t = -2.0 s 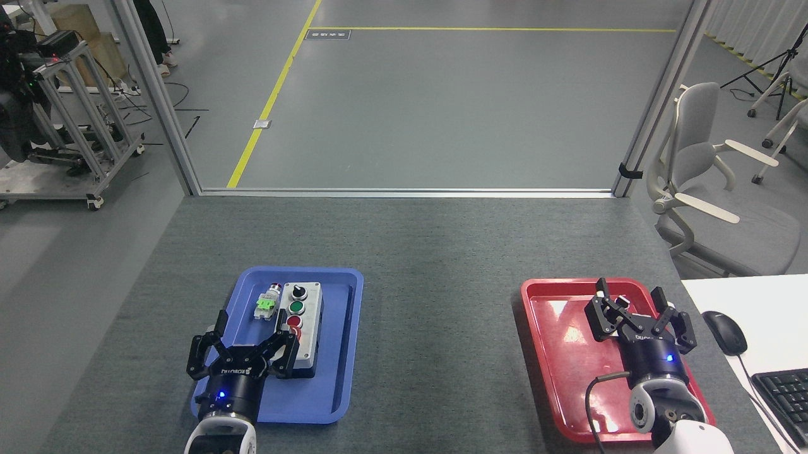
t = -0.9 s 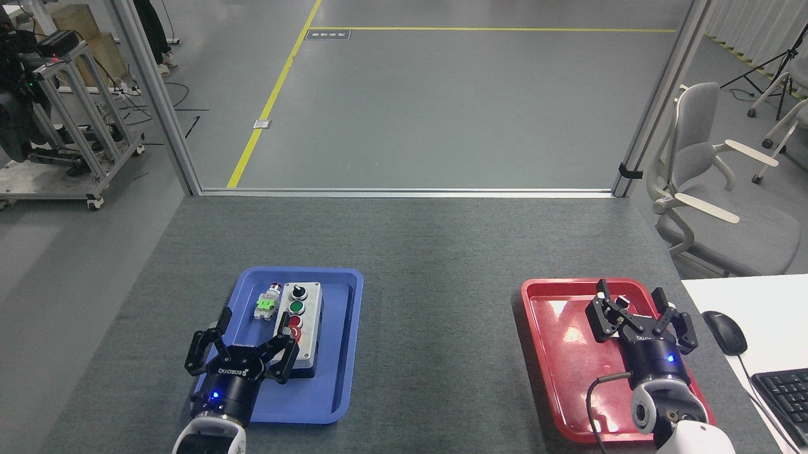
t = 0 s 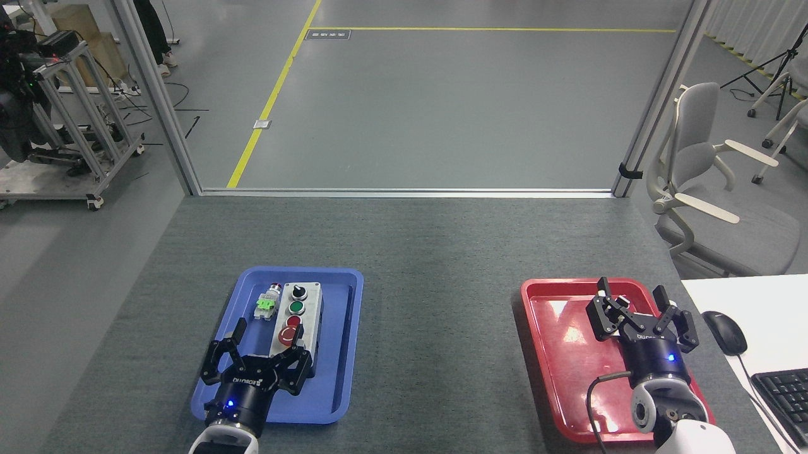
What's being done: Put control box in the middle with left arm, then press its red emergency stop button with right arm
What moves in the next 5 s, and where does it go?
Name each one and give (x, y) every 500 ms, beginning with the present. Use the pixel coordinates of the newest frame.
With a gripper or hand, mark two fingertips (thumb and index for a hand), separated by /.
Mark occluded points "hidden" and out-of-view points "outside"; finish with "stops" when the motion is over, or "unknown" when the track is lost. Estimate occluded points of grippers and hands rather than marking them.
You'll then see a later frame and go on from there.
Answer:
gray push-button control box: (297, 329) (297, 329) (297, 329) (296, 329) (293, 326) (292, 322) (301, 314) (329, 294) (392, 291) (412, 319) (400, 335)
left robot hand: (299, 328)/(241, 320) (318, 349)/(262, 342) (321, 352)/(266, 347) (318, 351)/(265, 349) (313, 347)/(261, 350) (312, 340)/(261, 351) (321, 332)/(268, 343) (349, 314)/(295, 324) (414, 315)/(359, 322) (436, 339)/(382, 348) (423, 354)/(372, 366)
robot's left gripper: (243, 320)/(295, 324) (264, 342)/(314, 347) (267, 346)/(316, 349) (262, 351)/(310, 351) (272, 342)/(294, 340) (288, 343)/(288, 343) (292, 323)/(292, 323) (334, 303)/(334, 303) (387, 307)/(387, 307) (406, 335)/(406, 335) (393, 352)/(393, 352)

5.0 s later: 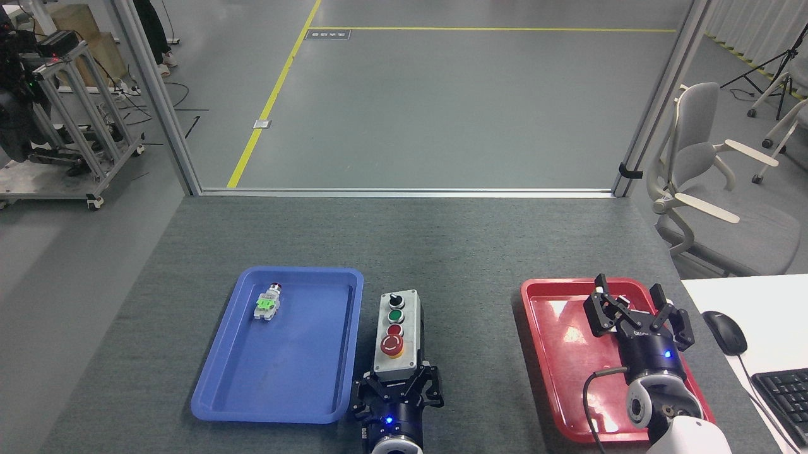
gray push-button control box: (399, 335) (402, 342) (408, 347) stops
left robot hand: (422, 354)/(371, 367) (426, 363)/(374, 372) (432, 363)/(375, 374) (437, 346)/(377, 352) (329, 278)/(270, 284) (232, 261)/(177, 263) (221, 279)/(166, 279) (257, 304)/(203, 300) (252, 303)/(200, 304) (262, 302)/(209, 305) (289, 295)/(236, 298)
right robot hand: (600, 275)/(655, 285) (601, 273)/(656, 283) (605, 272)/(660, 282) (607, 271)/(662, 281) (574, 269)/(600, 270) (487, 319)/(484, 297) (441, 355)/(430, 332) (423, 365)/(413, 344) stops
robot's left gripper: (394, 353)/(394, 353) (398, 358)/(398, 358) (373, 367)/(422, 361) (381, 354)/(432, 350) (265, 282)/(318, 273) (161, 260)/(213, 258) (154, 279)/(205, 276) (204, 301)/(254, 303) (199, 304)/(247, 302) (210, 305)/(257, 302) (245, 296)/(292, 292)
robot's right gripper: (651, 285)/(601, 277) (650, 285)/(600, 277) (656, 283)/(605, 276) (656, 283)/(607, 274) (590, 272)/(590, 272) (463, 309)/(463, 309) (428, 332)/(428, 332) (413, 348)/(413, 348) (414, 350)/(414, 350) (412, 343)/(412, 343) (412, 350)/(412, 350)

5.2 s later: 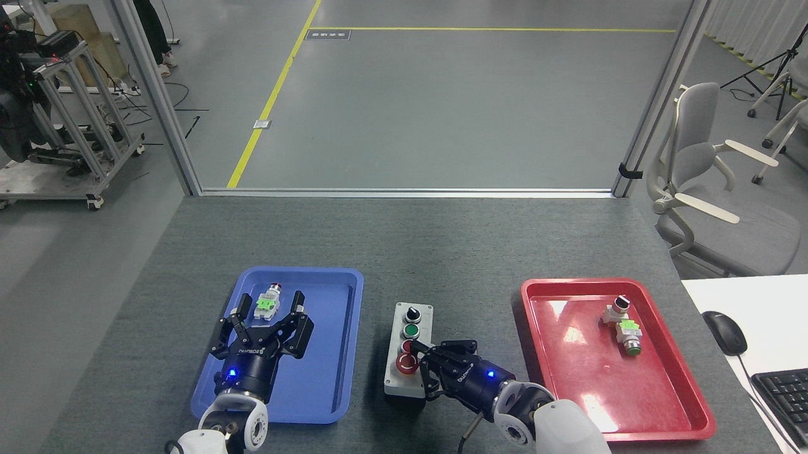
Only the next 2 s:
right robot hand: (422, 361)/(412, 346) (451, 272)/(473, 267) (535, 273)/(579, 274) (563, 290)/(617, 293) (563, 291)/(620, 295)
robot's right gripper: (413, 349)/(412, 350) (484, 271)/(450, 279) (587, 280)/(547, 282) (614, 292)/(564, 291) (614, 295)/(563, 293)

